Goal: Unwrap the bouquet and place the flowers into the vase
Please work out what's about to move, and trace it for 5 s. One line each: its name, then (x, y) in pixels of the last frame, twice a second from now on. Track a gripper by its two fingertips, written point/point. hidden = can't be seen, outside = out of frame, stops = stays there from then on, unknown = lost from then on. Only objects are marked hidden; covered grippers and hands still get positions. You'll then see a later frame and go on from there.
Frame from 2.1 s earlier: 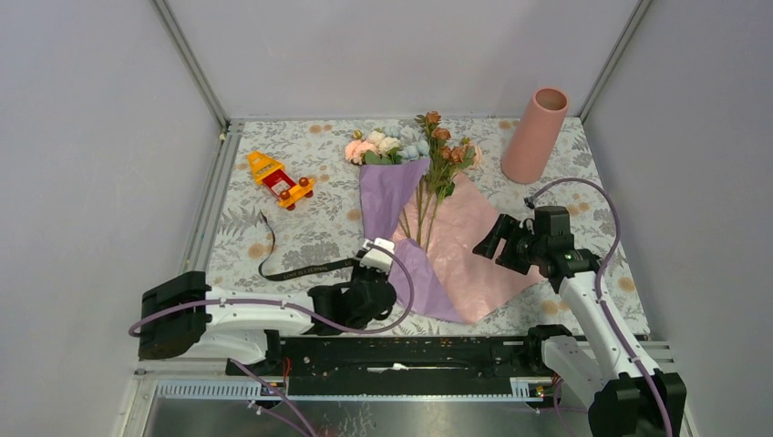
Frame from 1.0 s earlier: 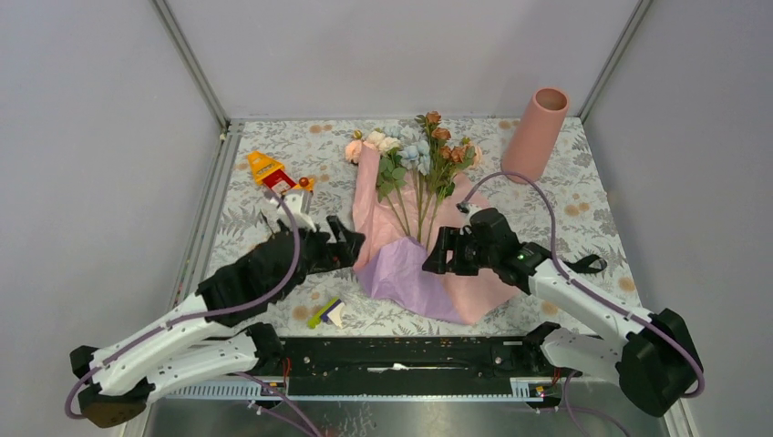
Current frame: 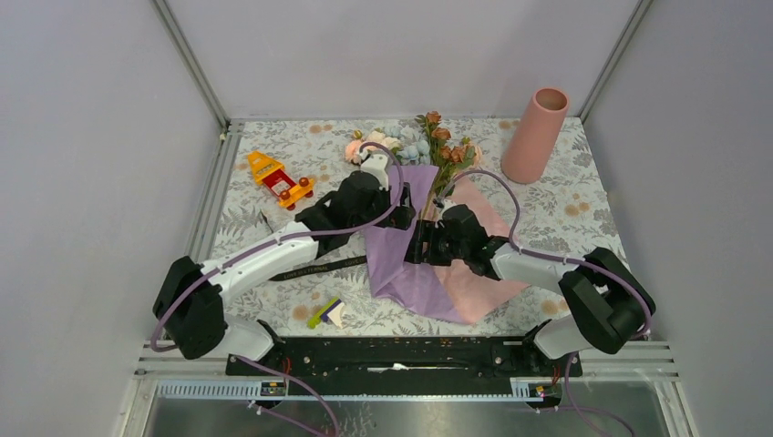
pink and purple wrapping paper: (440, 245) (440, 244) (435, 242) (428, 240) (425, 240) (422, 242) (420, 242) (420, 240) (420, 234) stops
robot's left gripper: (381, 205)/(414, 211) (383, 198)/(416, 202) (392, 203)/(392, 203) (344, 220)/(345, 220) (317, 244)/(321, 243) (300, 220)/(324, 213) (364, 257)/(387, 257) (350, 270)/(373, 267) (356, 257)/(379, 253) (343, 259)/(366, 254) (333, 253)/(359, 249)
robot's right gripper: (401, 257)/(419, 258) (383, 253)/(401, 251) (381, 255)/(399, 252) (393, 263)/(411, 259) (403, 270)/(419, 266) (400, 267)/(424, 261) (418, 280)/(441, 274) (420, 291)/(443, 287) (419, 274)/(443, 272) (431, 262)/(458, 261) (428, 256)/(458, 251)

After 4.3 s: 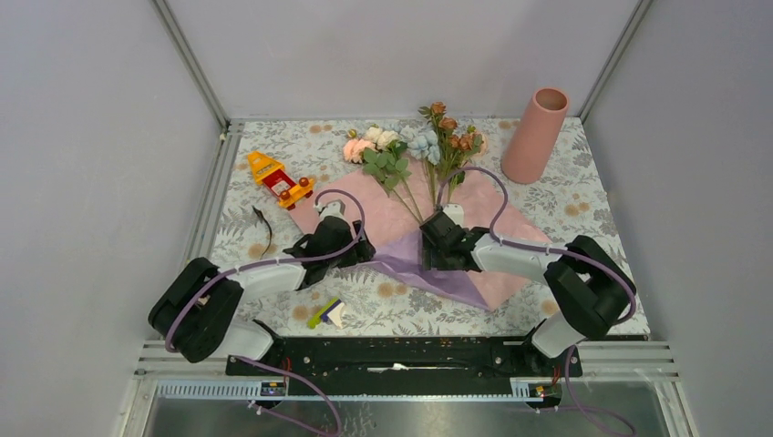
pink and purple wrapping paper: (420, 231) (420, 230) (420, 230) (421, 234) (421, 241) (421, 248) stops
robot's left gripper: (350, 254)/(373, 249) (334, 259)/(359, 254) (352, 256)/(376, 255) (367, 263)/(386, 264) (357, 289)/(374, 290) (388, 270)/(404, 274) (397, 309)/(410, 311) (391, 313)/(403, 314) (383, 311)/(396, 313) (372, 288)/(394, 289) (388, 217)/(405, 211)
robot's right gripper: (429, 263)/(453, 262) (429, 256)/(460, 252) (429, 256)/(457, 253) (420, 266)/(438, 263) (418, 317)/(431, 306) (426, 278)/(443, 273) (427, 298)/(444, 298) (441, 292)/(461, 297) (481, 267)/(507, 285) (501, 259)/(527, 277) (496, 254)/(520, 268)

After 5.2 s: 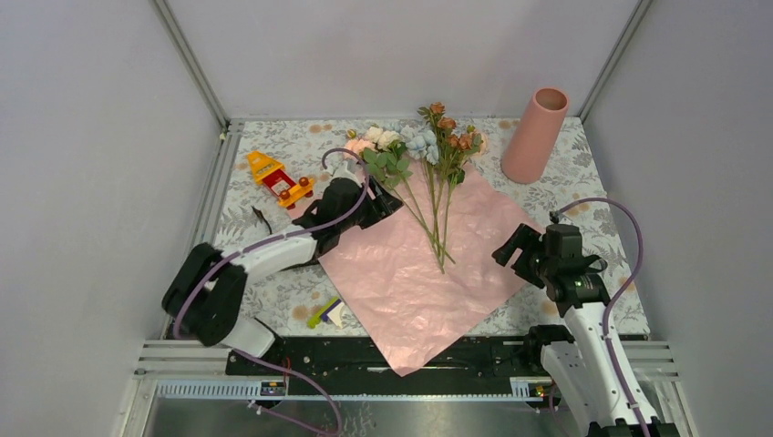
white flower stem: (401, 180) (401, 180) (401, 180) (402, 180) (403, 179) (403, 161) (418, 149) (441, 166) (452, 181) (454, 187) (483, 150)
robot's left gripper: (386, 211)/(401, 203) (402, 190)/(414, 181) (405, 195)/(417, 188) (411, 200)/(420, 195) (419, 207)/(424, 204) (420, 201)/(421, 200) (427, 177)/(428, 177) (439, 236)/(440, 236) (443, 253)/(444, 253) (447, 257)/(447, 258) (437, 248)/(447, 254)
robot's right gripper: (494, 254)/(518, 268) (491, 255)/(515, 268) (490, 256)/(514, 269) (490, 258)/(512, 271) (490, 258)/(512, 271) (490, 258)/(513, 271) (478, 249)/(499, 257) (455, 216)/(467, 218) (440, 209)/(449, 210) (442, 208)/(446, 209) (454, 208)/(454, 208)

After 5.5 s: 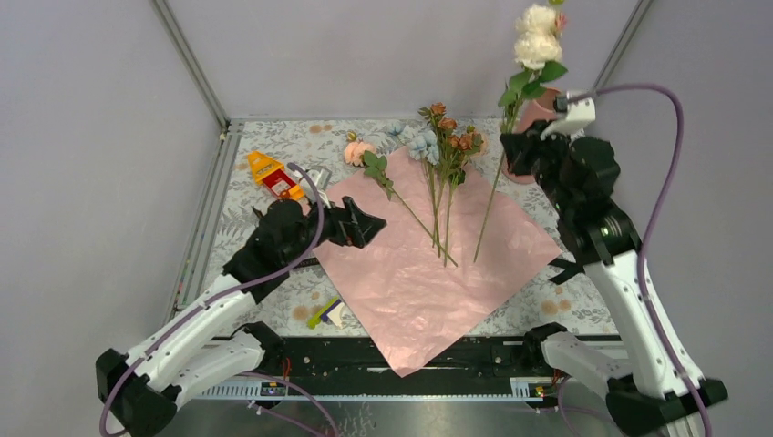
white flower stem: (521, 100) (577, 27) (594, 22) (584, 38) (574, 54) (567, 65) stops
robot's left gripper: (359, 214)/(385, 221) (305, 206)/(339, 210) (289, 206)/(324, 207) (288, 206)/(323, 207) (290, 207)/(324, 208) (291, 208)/(325, 208) (292, 208)/(325, 209) (292, 208)/(325, 209) (307, 208)/(335, 204) (372, 222)/(392, 211) (396, 203)/(410, 192)
robot's right gripper: (506, 134)/(506, 134) (574, 41)/(574, 41) outside (589, 33)/(589, 33) (570, 67)/(570, 67) (559, 82)/(562, 83) (548, 93)/(565, 95) (548, 93)/(585, 100) (555, 120)/(592, 134) (500, 193)/(521, 204) (494, 202)/(514, 212)

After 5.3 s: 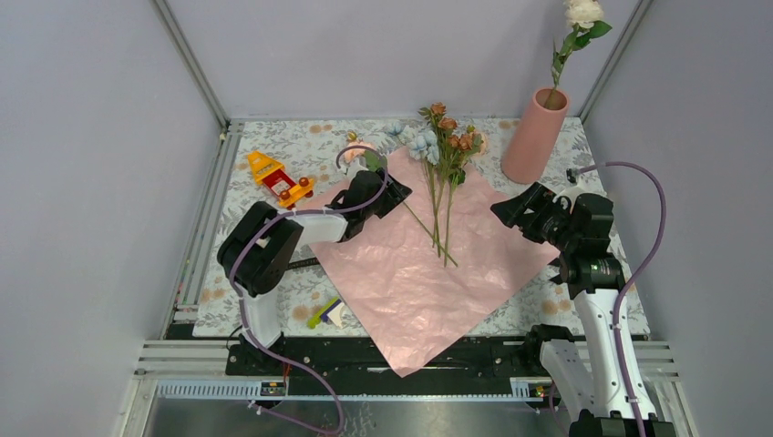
peach flower stem: (390, 187) (390, 187) (391, 185) (391, 180) (385, 165) (374, 151) (381, 148) (419, 160) (423, 165) (428, 164) (469, 150)
robot's left gripper: (397, 200)/(409, 190) (399, 202)/(409, 193) (401, 202)/(406, 198) (401, 198)/(402, 197) (396, 183)/(397, 183) (380, 179)/(381, 179) (382, 196)/(383, 196) (396, 216)/(396, 217) (398, 222)/(398, 223) (398, 222)/(398, 223) (390, 212)/(395, 226)
robot's right gripper: (493, 206)/(512, 216) (491, 209)/(511, 219) (491, 211)/(510, 222) (491, 213)/(511, 223) (491, 213)/(511, 223) (491, 218)/(512, 227) (479, 208)/(494, 213) (424, 221)/(432, 216) (395, 217)/(401, 211) (391, 211)/(393, 209) (396, 210)/(396, 210)

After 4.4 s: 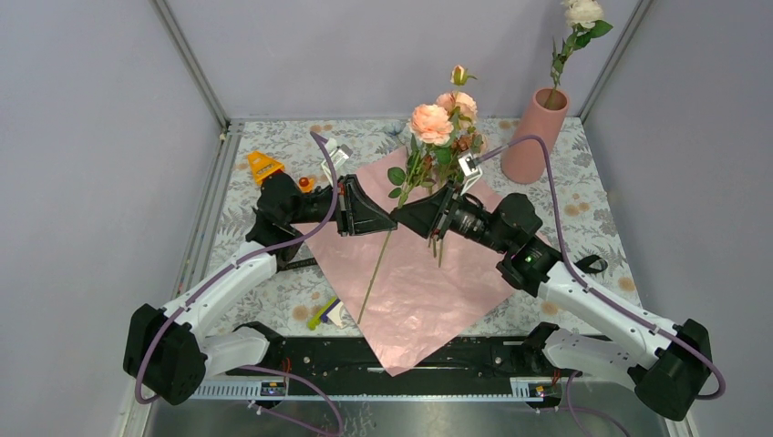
peach flower stem: (423, 165) (465, 151) (509, 130) (567, 67) (608, 23) (610, 29) (600, 30) (589, 37) (582, 57) (584, 65) (590, 69)
robot's left gripper: (398, 222)/(398, 223) (394, 217)/(396, 226) (330, 179)/(355, 189) (302, 182)/(333, 184) (288, 181)/(320, 181) stops
robot's right gripper: (391, 212)/(394, 209) (393, 210)/(393, 210) (470, 181)/(470, 181) (545, 122)/(545, 122) (602, 31)/(602, 31) outside (597, 31)/(597, 31) (571, 72)/(571, 72) (562, 91)/(562, 91) (554, 97)/(561, 98) (547, 96)/(572, 102)

